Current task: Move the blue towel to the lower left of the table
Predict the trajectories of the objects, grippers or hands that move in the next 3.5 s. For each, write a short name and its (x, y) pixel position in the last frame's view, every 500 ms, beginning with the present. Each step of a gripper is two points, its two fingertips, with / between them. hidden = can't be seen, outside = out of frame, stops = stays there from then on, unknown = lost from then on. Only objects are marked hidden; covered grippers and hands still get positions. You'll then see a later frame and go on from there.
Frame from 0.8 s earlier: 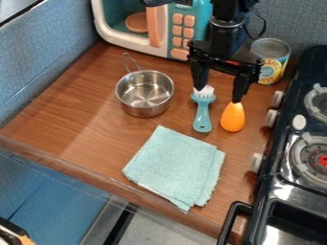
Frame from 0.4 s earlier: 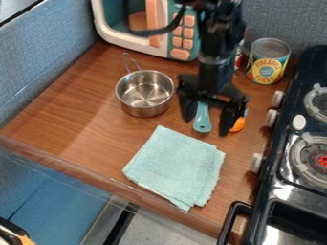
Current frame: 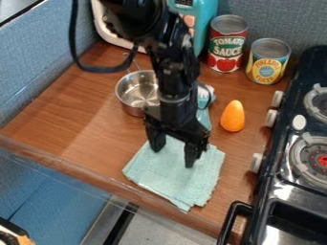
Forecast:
light blue towel: (175, 167) (171, 165) (152, 152) (108, 137) (73, 126) (65, 124) (63, 127) (60, 130)
black robot gripper: (156, 151)/(189, 167) (150, 153)/(179, 170) (132, 139)/(159, 156) (89, 126)/(114, 141) (56, 116)/(78, 129) (49, 114)/(70, 128) (45, 113)/(68, 126) (41, 111)/(65, 125)

